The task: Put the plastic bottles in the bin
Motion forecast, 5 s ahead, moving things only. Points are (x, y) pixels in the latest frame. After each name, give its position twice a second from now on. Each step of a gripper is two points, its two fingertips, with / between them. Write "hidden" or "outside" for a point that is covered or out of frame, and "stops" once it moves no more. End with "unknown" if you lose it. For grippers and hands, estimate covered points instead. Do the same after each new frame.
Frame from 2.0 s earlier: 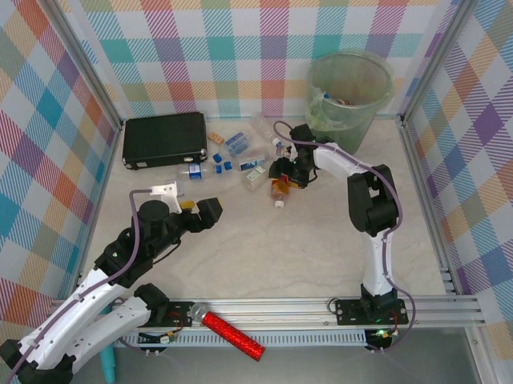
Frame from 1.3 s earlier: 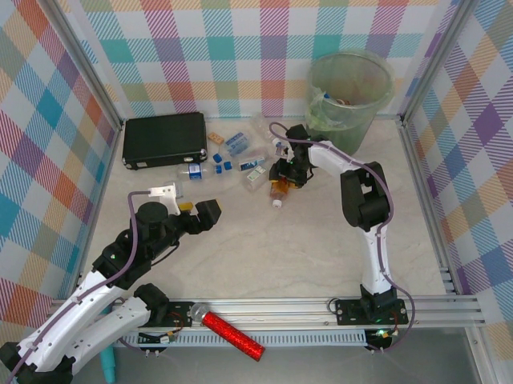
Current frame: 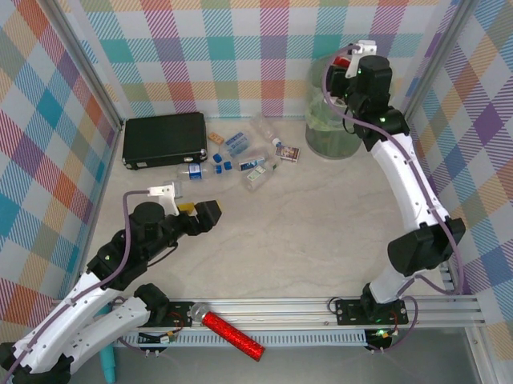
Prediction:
amber tea bottle with red label: (341, 74) (362, 64) (358, 94) stops
clear bottle with green-white label: (261, 174) (261, 174) (261, 174) (261, 174) (261, 174) (261, 174) (261, 174) (261, 173) (261, 173) (260, 176) (274, 182)
robot's left gripper: (192, 202)/(216, 199) (183, 202)/(210, 198) (178, 199)/(207, 195) (181, 198)/(211, 195) (207, 200)/(237, 201) (230, 188)/(255, 194) (240, 176)/(262, 183) (243, 177)/(263, 185) (245, 177)/(262, 187) (246, 185)/(259, 191) (259, 196)/(273, 202)
robot's right gripper: (332, 64)/(351, 64) (361, 53)/(379, 55) (366, 53)/(390, 56) (349, 56)/(380, 59) (321, 106)/(350, 110) (310, 154)/(331, 161) (312, 173)/(333, 180) (314, 171)/(334, 178) (313, 172)/(333, 180) (312, 173)/(332, 181) (304, 174)/(320, 179)

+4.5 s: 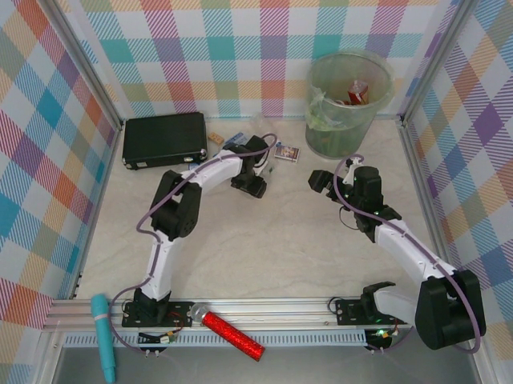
clear bottle with green-white label: (260, 176) (274, 182) (279, 192) (281, 198) (281, 198) (293, 167) (329, 104) (359, 75) (361, 76) (357, 84) (352, 91)
robot's left gripper: (246, 185)/(259, 192) (259, 196)/(273, 203) (267, 209)/(282, 218) (270, 209)/(285, 218) (269, 207)/(285, 217) (248, 197)/(275, 210) (212, 200)/(240, 210) (202, 202)/(231, 212) (205, 193)/(236, 203) (206, 193)/(238, 202) (209, 192)/(240, 202)
robot's right gripper: (312, 173)/(332, 181) (304, 174)/(320, 179) (300, 179)/(309, 184) (290, 179)/(297, 184) (285, 179)/(289, 182) (298, 151)/(306, 152) (337, 81)/(349, 83) (369, 37)/(382, 40) (365, 51)/(378, 53) (359, 59)/(377, 62) (353, 63)/(376, 67)

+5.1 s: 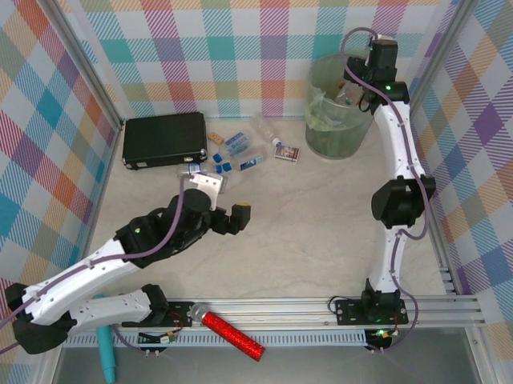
clear bottle with narrow blue label: (246, 160) (246, 160) (246, 160) (246, 160) (247, 160) (248, 161) (249, 165) (257, 168) (264, 171) (268, 175) (271, 181)
robot's left gripper: (212, 192)/(244, 201) (223, 188)/(254, 193) (222, 181)/(250, 183) (230, 155)/(256, 157) (232, 156)/(257, 160) (238, 169)/(262, 174) (242, 171)/(259, 175) (245, 177)/(250, 178) (252, 188)/(258, 190) (263, 197)/(270, 200) (262, 202)/(268, 205)
robot's right gripper: (353, 61)/(376, 66) (336, 101)/(366, 106) (324, 157)/(349, 163) (313, 185)/(333, 190) (309, 184)/(327, 187) (310, 183)/(328, 186) (310, 183)/(329, 187) (310, 183)/(329, 187) (307, 177)/(325, 182) (290, 168)/(299, 171) (278, 167)/(286, 171)

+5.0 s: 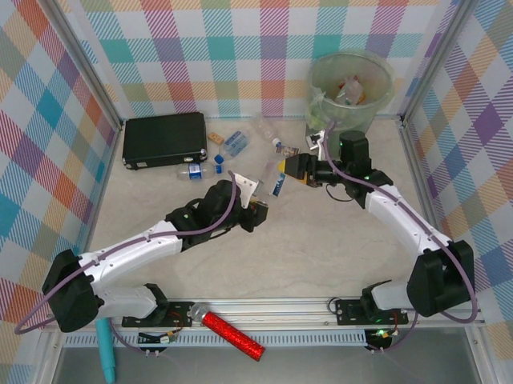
clear bottle with narrow blue label: (271, 181) (274, 184) (284, 163) (309, 119) (349, 72) hidden hidden hidden hidden (361, 73) (360, 71)
robot's left gripper: (262, 202)/(268, 205) (265, 205)/(271, 209) (255, 200)/(277, 213) (233, 188)/(261, 198) (237, 190)/(265, 200) (241, 182)/(270, 191) (238, 178)/(267, 185) stops
robot's right gripper: (278, 167)/(286, 171) (277, 168)/(284, 172) (280, 163)/(286, 166) (315, 97)/(327, 100) (362, 45)/(377, 51) (354, 52)/(370, 55) (354, 60)/(372, 62) (372, 55)/(392, 59) (370, 62)/(389, 65) (351, 73)/(373, 76) (350, 59)/(379, 63)

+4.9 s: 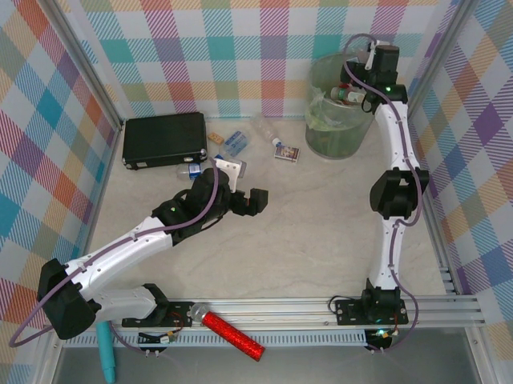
robot's left gripper: (236, 181)/(264, 188) (234, 185)/(262, 190) (231, 187)/(260, 192) (232, 188)/(261, 192) (230, 184)/(259, 188) (212, 176)/(241, 176) (189, 178)/(215, 168) (192, 186)/(206, 165) (198, 183)/(210, 161) (198, 183)/(207, 163) (198, 183)/(205, 168)
robot's right gripper: (349, 65)/(377, 68) (351, 50)/(380, 54) (342, 67)/(368, 72) (325, 70)/(346, 73) (333, 57)/(357, 60) (314, 103)/(338, 106) (295, 160)/(320, 158) (298, 171)/(321, 167) (296, 171)/(319, 167) stops

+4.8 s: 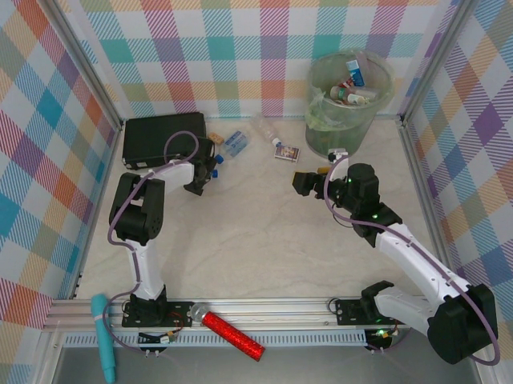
small bottle with blue wraparound label: (196, 172) (191, 179) (214, 177) (243, 176) (257, 185) (263, 184) (267, 180) (272, 175) (315, 110) (329, 78) (330, 74)
robot's left gripper: (198, 183)/(207, 162) (195, 187)/(202, 173) (215, 179)/(230, 172) (241, 184)/(257, 188) (254, 193)/(268, 200) (261, 192)/(275, 201) (264, 194)/(277, 203) (243, 184)/(269, 196) (224, 182)/(253, 188) stops
robot's right gripper: (294, 172)/(316, 168) (293, 172)/(315, 168) (290, 169)/(312, 165) (271, 162)/(283, 159) (263, 166)/(273, 168) (258, 172)/(266, 174) (258, 174)/(263, 175) (265, 159)/(275, 160) (312, 91)/(328, 92) (326, 46)/(346, 46) (329, 46)/(348, 43)

